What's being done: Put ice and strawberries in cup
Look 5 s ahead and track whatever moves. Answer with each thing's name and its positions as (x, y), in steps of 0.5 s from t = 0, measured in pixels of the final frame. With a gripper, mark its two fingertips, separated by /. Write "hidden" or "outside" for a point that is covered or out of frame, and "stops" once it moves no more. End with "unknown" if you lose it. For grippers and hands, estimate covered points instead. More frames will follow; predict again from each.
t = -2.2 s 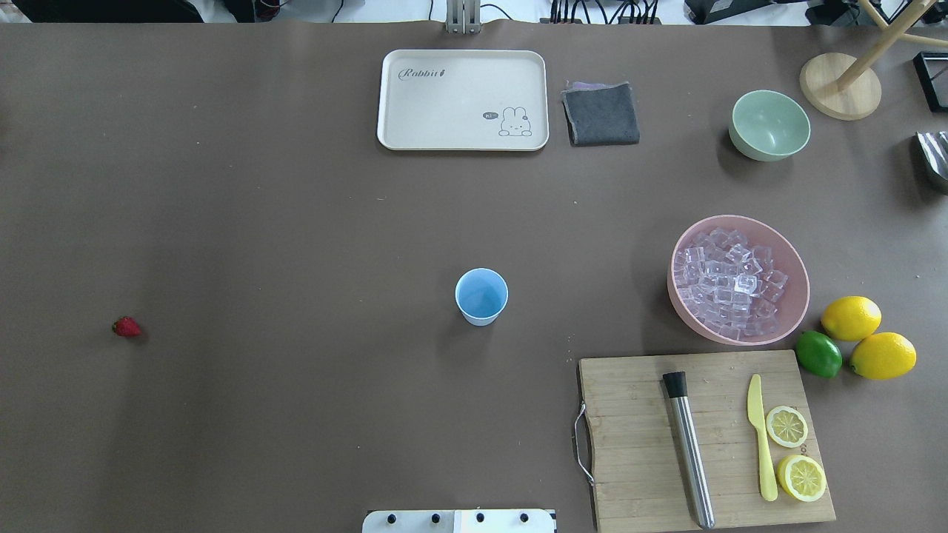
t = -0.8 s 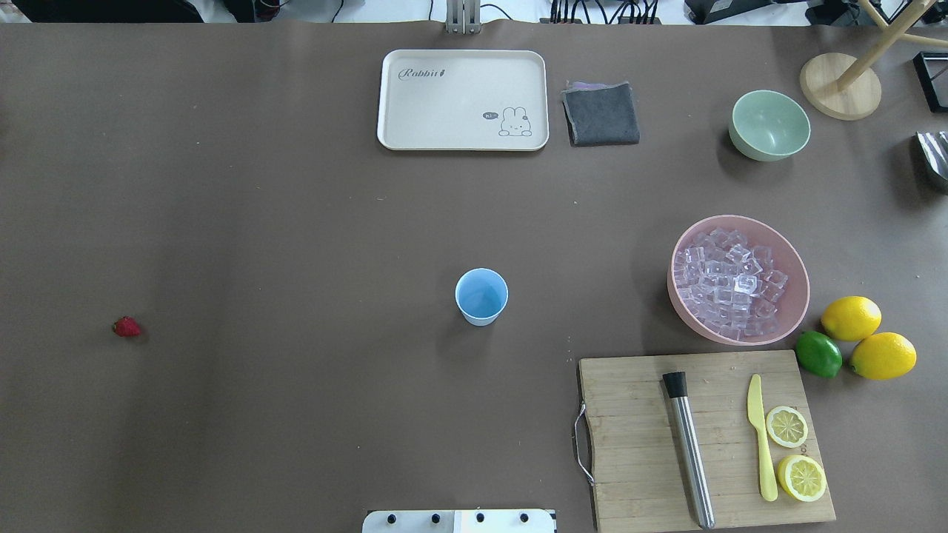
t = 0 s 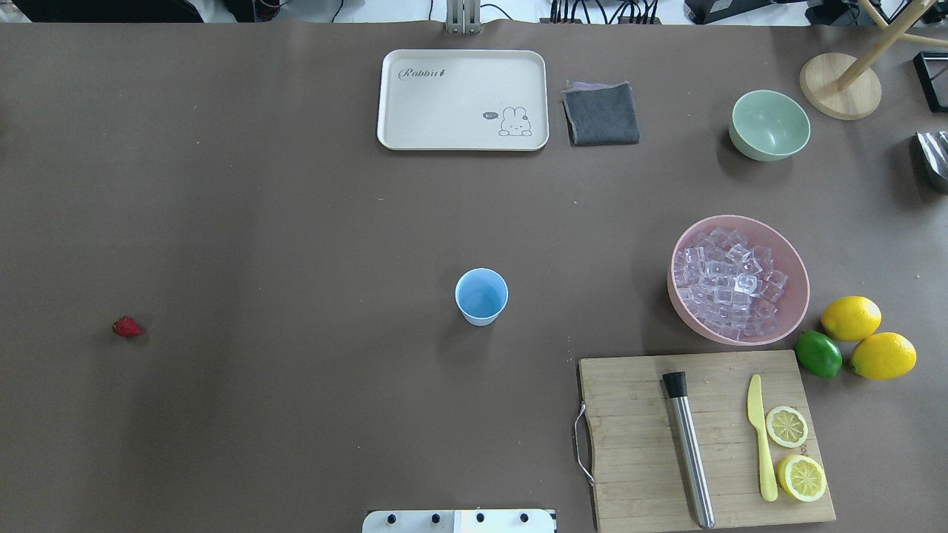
clear ice cube: (745, 284) (745, 284) (745, 284) (745, 284) (745, 284) (746, 284) (680, 259) (548, 262) hidden hidden hidden
robot's right gripper: outside (913, 197)/outside (781, 221)/(838, 228) (742, 256)/(798, 261) (725, 279)/(775, 281) (733, 283)/(752, 284) (674, 253)/(691, 254) (540, 263)/(558, 264) (459, 265)/(477, 267) (459, 268)/(476, 270) (466, 277)/(484, 279)

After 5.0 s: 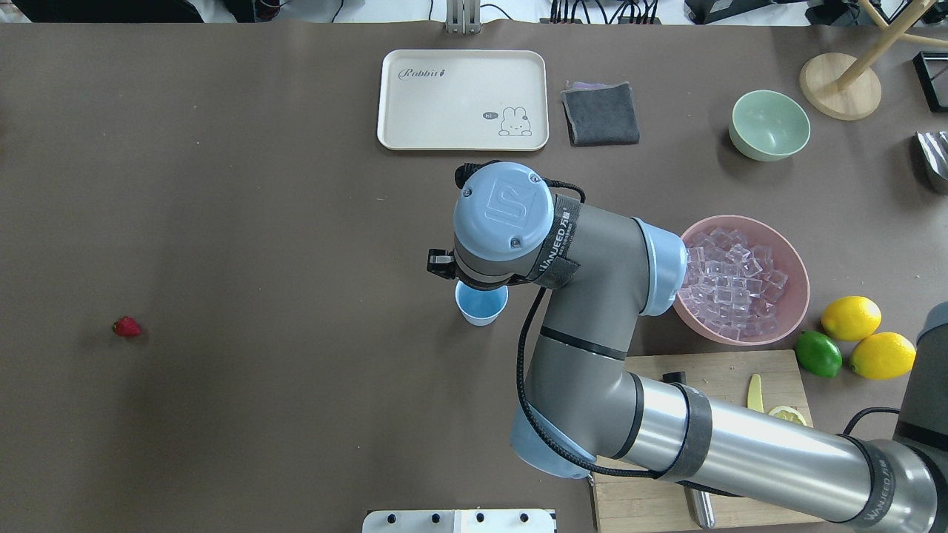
robot's right gripper: (467, 277)/(485, 278) (464, 278)/(520, 282) (580, 250)/(645, 245) (669, 250)/(728, 241) (703, 260)/(757, 252) (711, 263)/(760, 259) (703, 272)/(754, 273) (701, 283)/(748, 285) (708, 294)/(753, 296) (712, 297)/(737, 298) (714, 294)/(731, 295)

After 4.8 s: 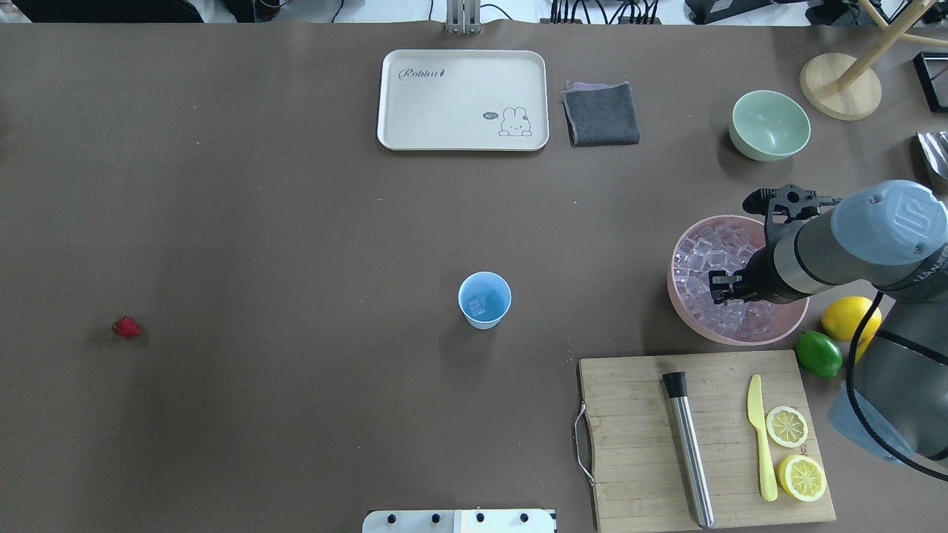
clear ice cube: (732, 303) (728, 297) (668, 272) (570, 263) (531, 269) (492, 274) (486, 299) (487, 312) stops
robot's left gripper: outside outside outside outside outside outside outside outside outside/(24, 225) (56, 221)/(94, 230) (95, 243)/(137, 255)
robot's right gripper: (714, 296)/(731, 297) (712, 286)/(730, 287) (640, 256)/(658, 257) (531, 261)/(550, 262) (469, 261)/(487, 263) (469, 266)/(487, 268) (469, 272)/(497, 276) (466, 260)/(526, 272) (582, 238)/(645, 239) (727, 203)/(789, 195) (904, 209)/outside

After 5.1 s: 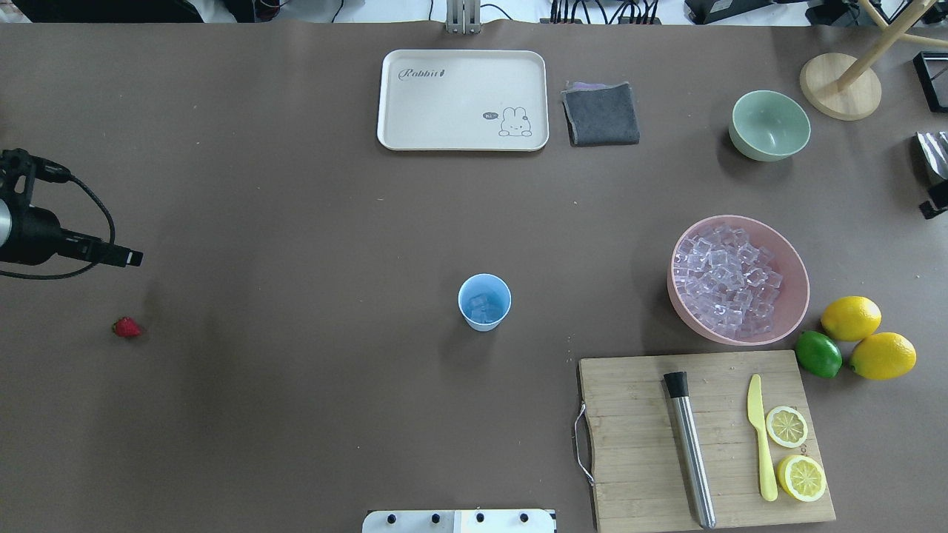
red strawberry: (127, 327) (127, 327) (127, 327) hidden hidden hidden hidden (127, 327) (184, 320) (285, 308) (381, 296)
robot's left gripper: (99, 249)/(142, 262) (112, 270)/(155, 286) (95, 290)/(139, 307) (102, 298)/(145, 317) (103, 302)/(144, 324) (108, 307)/(147, 328) (121, 313)/(141, 324) (127, 314)/(140, 322) (169, 307)/(180, 314) (264, 274)/(276, 277) (378, 284)/(391, 285)
robot's right gripper: (938, 214)/outside outside outside outside outside outside outside outside outside outside outside

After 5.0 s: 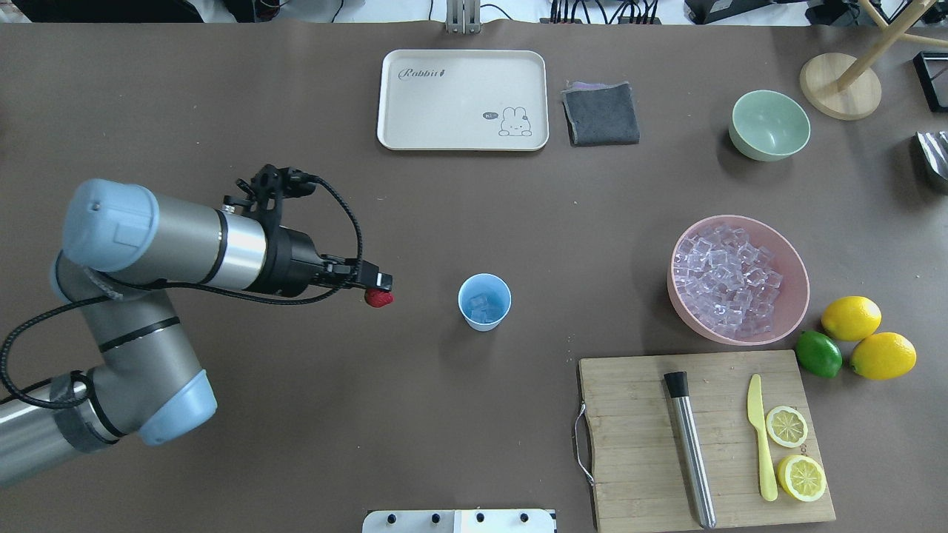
red strawberry: (378, 296) (423, 294) (469, 293) (490, 289) (488, 289) (484, 302) stops
robot's left gripper: (369, 282)/(383, 282) (454, 298)/(469, 299) (481, 284)/(496, 284) (485, 278)/(500, 278) (482, 275)/(499, 276) (460, 274)/(507, 277) (454, 269)/(503, 272) (386, 220)/(431, 222) (246, 161)/(287, 168) (64, 134)/(104, 151) outside

